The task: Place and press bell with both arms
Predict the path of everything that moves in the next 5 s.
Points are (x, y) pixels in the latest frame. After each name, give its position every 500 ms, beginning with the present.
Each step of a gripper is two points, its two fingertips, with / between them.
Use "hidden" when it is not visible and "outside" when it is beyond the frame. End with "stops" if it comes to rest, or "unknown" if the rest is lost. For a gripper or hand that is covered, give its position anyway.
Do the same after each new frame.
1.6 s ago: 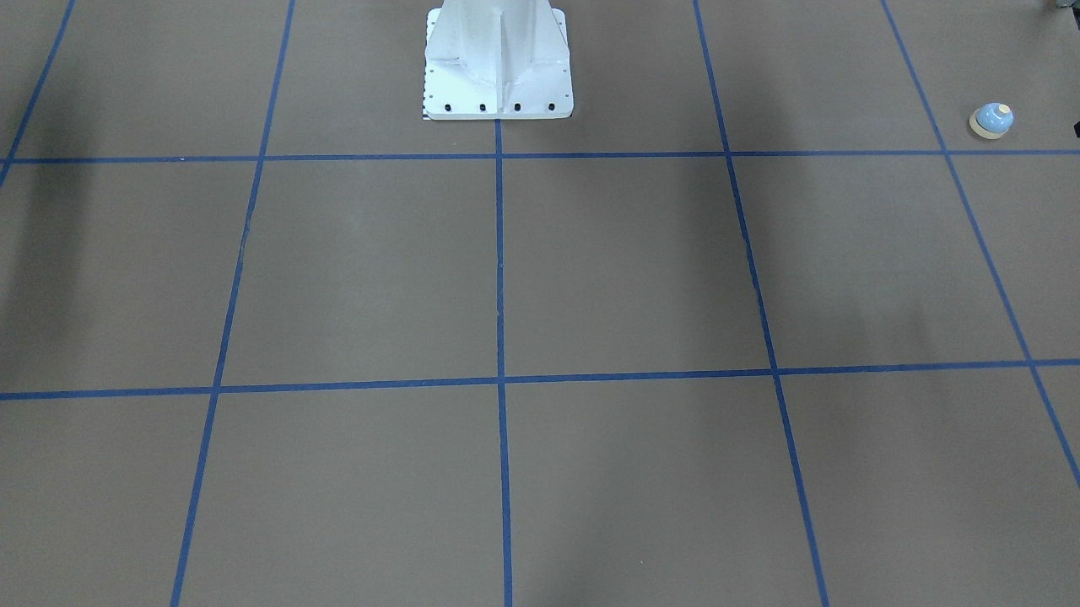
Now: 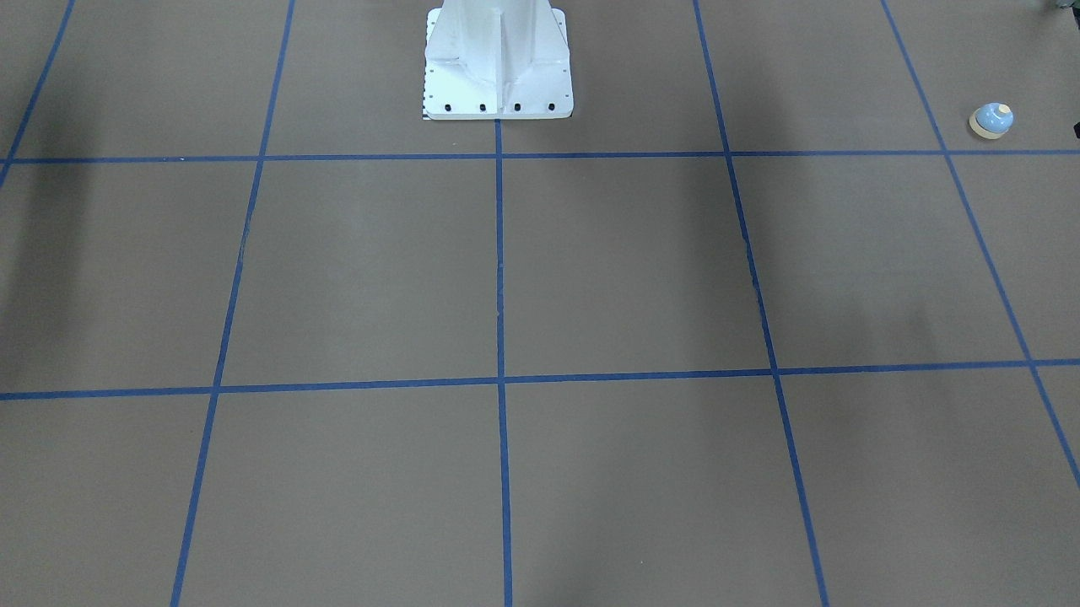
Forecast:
robot's left gripper: outside/(1078, 136) outside/(1078, 135) outside/(1066, 132) outside/(1047, 137) (1067, 134)/(1019, 138) (1040, 136)/(995, 136) (1032, 131)/(987, 130) (1026, 126)/(982, 125) (1022, 125)/(978, 123) (1016, 123)/(972, 122) (1014, 120)/(972, 118)

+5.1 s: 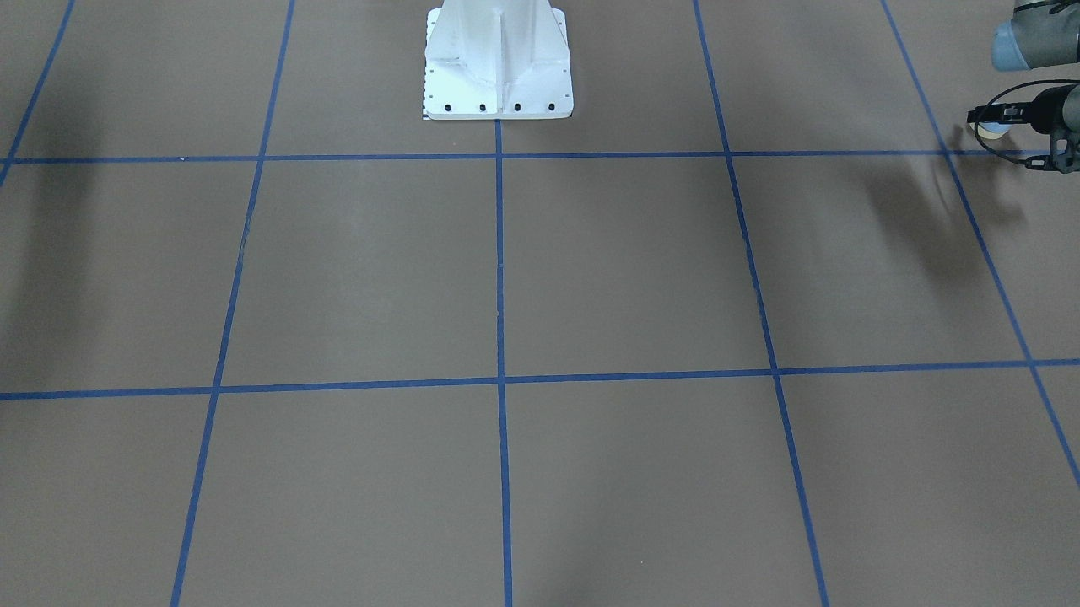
small blue bell: (991, 120) (991, 120) (990, 120) (984, 117) (977, 114) (927, 129) (831, 162) hidden hidden hidden hidden
robot's left gripper: (1014, 119)/(972, 117) (1014, 115)/(974, 113) (1013, 116)/(973, 114) (1010, 118)/(974, 116) (996, 121)/(964, 119) (969, 105)/(935, 101) (869, 150)/(831, 145) (673, 216)/(630, 214) (554, 266)/(513, 265) (520, 262)/(481, 262) (515, 260)/(476, 261)

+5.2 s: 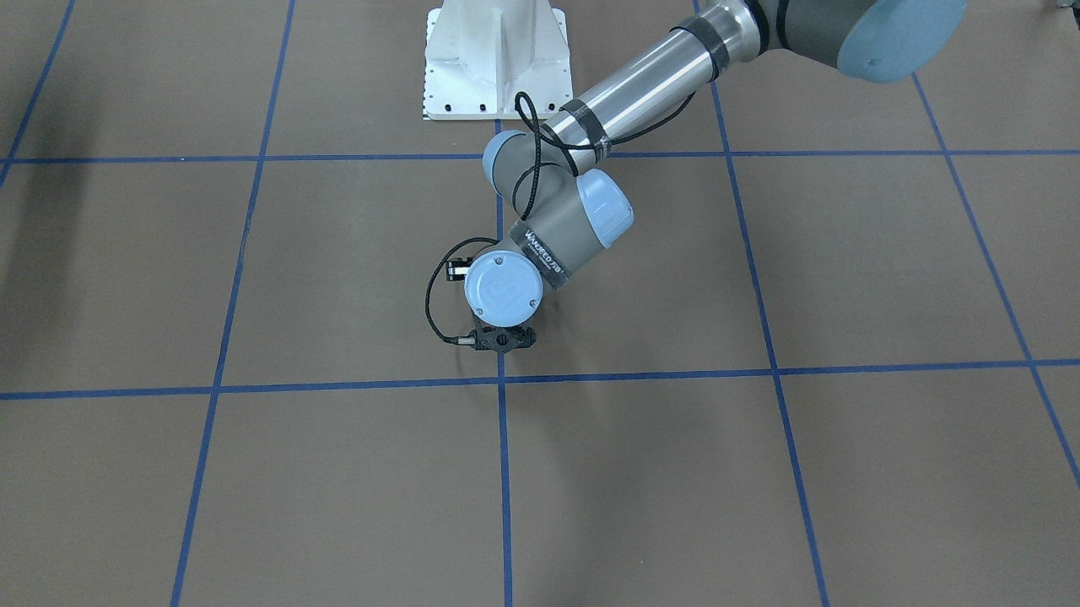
robot's left gripper: (516, 261)/(477, 262) (516, 261)/(476, 262) (522, 263)/(466, 264) (587, 263)/(526, 262) (763, 230)/(704, 224) (926, 220)/(865, 208) (1012, 213)/(947, 201) (1023, 210)/(956, 200) stops
robot's right gripper: outside outside outside outside (136, 236)/(64, 249) (365, 228)/(304, 234) (453, 248)/(447, 249) (483, 260)/(483, 260) (489, 266)/(489, 266) (495, 273)/(495, 273) (501, 265)/(501, 265)

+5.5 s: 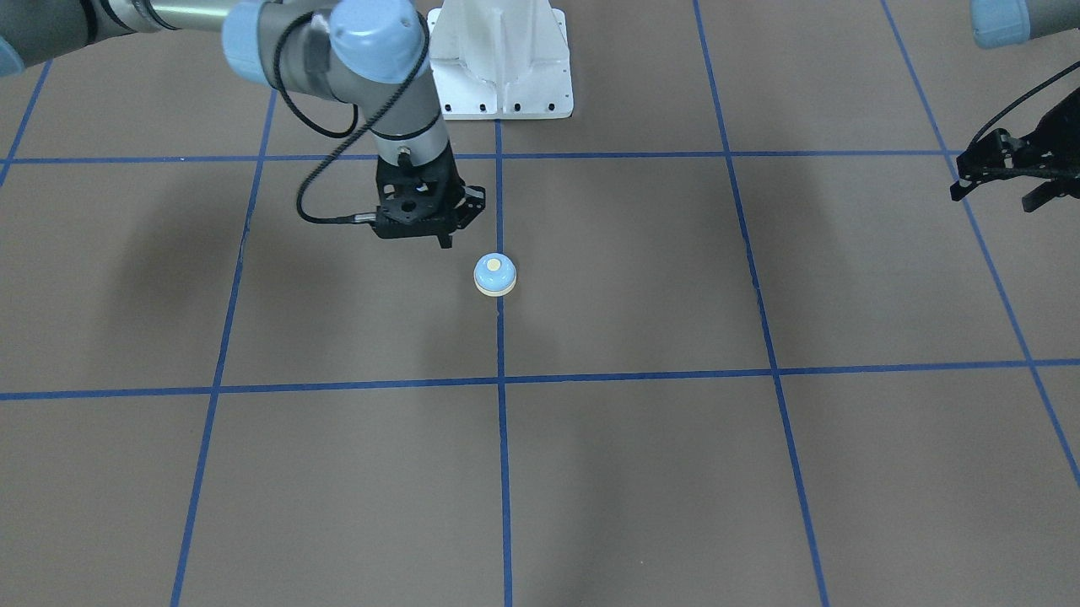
robot's left gripper: (1022, 208)/(955, 197) (1023, 201)/(956, 190) (1051, 188)/(983, 175) outside/(1058, 146) outside outside outside outside outside outside outside
robot's right gripper: (453, 249)/(453, 249) (303, 241)/(292, 242) (130, 219)/(60, 230) outside outside outside outside outside outside outside outside

